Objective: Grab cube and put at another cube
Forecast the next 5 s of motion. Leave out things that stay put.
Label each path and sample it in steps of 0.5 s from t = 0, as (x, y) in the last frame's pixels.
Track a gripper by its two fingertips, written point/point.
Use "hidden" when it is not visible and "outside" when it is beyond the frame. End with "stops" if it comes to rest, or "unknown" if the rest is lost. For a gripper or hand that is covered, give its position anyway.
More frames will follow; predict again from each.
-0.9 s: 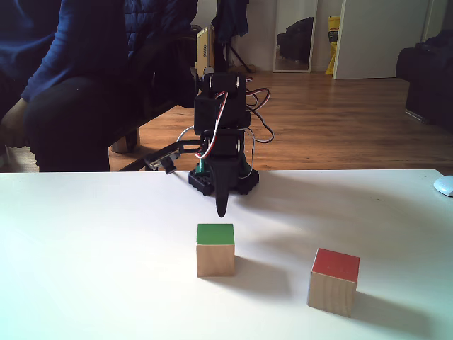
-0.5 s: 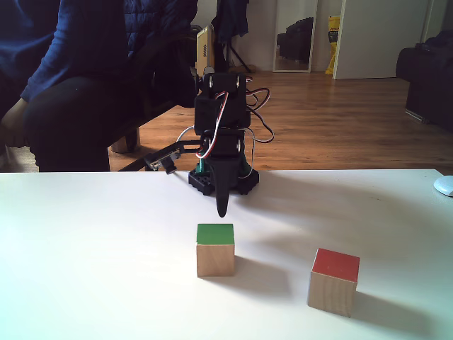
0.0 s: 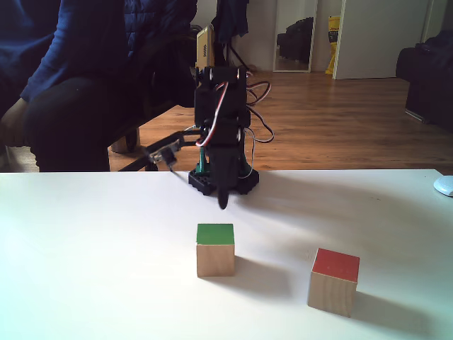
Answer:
wooden cube with green top: (215, 250) (215, 250) (215, 250) (215, 250) (215, 249) (221, 243) (261, 215) (317, 210) (336, 232) (342, 243) (342, 246)
black robot gripper: (223, 208)/(223, 197) (221, 216)/(221, 202) (219, 225)/(219, 207) (216, 243)/(217, 221) (216, 263)/(217, 238) (225, 262)/(224, 241) (268, 231)/(260, 215) (328, 227)/(312, 211) (348, 252)/(331, 230) (353, 265)/(335, 241) (357, 268)/(335, 240)

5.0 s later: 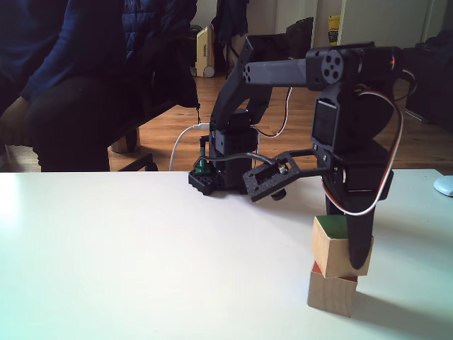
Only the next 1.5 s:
black robot gripper: (357, 268)/(335, 240) (306, 215)/(293, 193) (255, 161)/(250, 146) (224, 130)/(224, 118)

